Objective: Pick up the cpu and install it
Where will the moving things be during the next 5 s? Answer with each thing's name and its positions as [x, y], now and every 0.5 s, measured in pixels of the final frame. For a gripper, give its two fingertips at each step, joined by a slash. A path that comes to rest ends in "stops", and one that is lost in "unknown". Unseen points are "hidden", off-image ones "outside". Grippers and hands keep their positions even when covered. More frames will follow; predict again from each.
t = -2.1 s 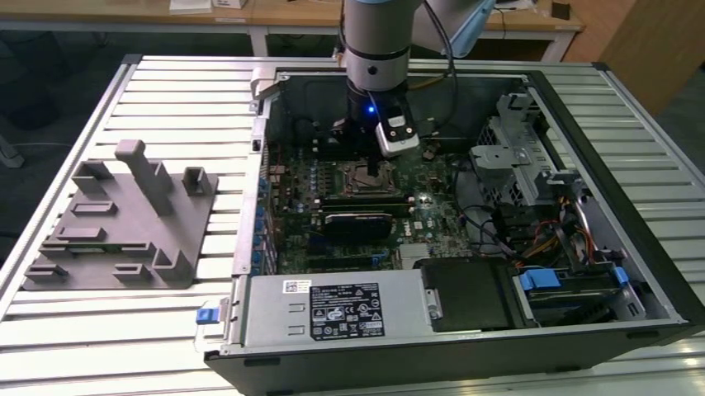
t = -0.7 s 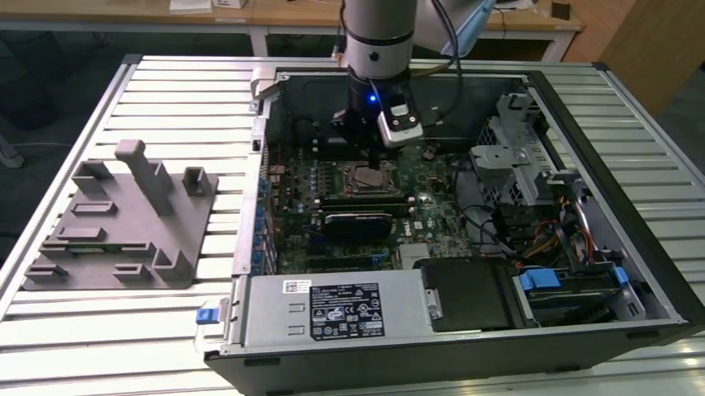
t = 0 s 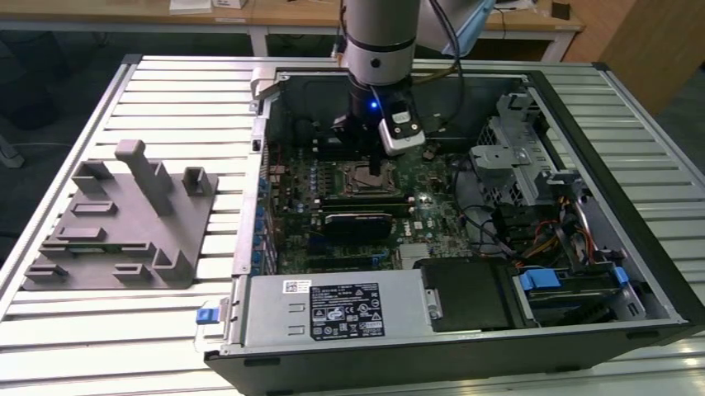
metal CPU socket lever: [387, 185] [385, 185] [383, 185] [381, 185] [380, 186] [377, 186] [375, 187] [372, 187] [371, 187] stops
gripper: [374, 171]/[374, 171] [375, 179]/[375, 179] [376, 186]/[376, 186] [375, 187]/[374, 187] [373, 188]/[372, 188] [370, 188]/[370, 188] [364, 188]/[364, 188] [359, 190]/[359, 190] [356, 191]/[355, 191] [354, 193]/[353, 193] [349, 193]/[349, 193]

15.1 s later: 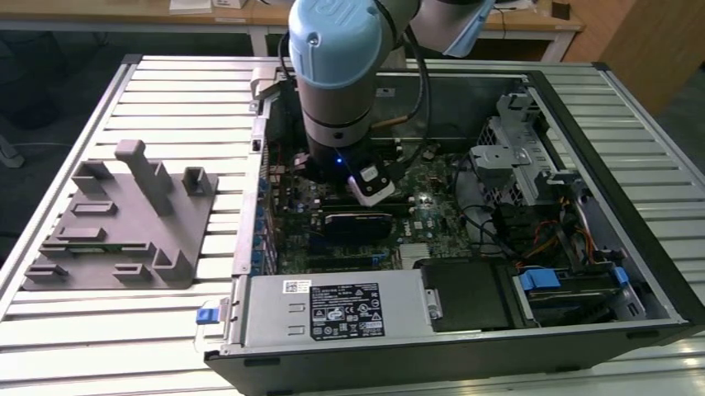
gripper: [339, 188]/[338, 188] [338, 188]/[338, 188] [338, 189]/[337, 189] [338, 190]/[338, 190] [338, 187]/[338, 187] [338, 181]/[338, 181] [340, 183]/[339, 183] [346, 186]/[345, 186] [353, 186]/[353, 186] [356, 183]/[356, 183] [361, 181]/[360, 182]

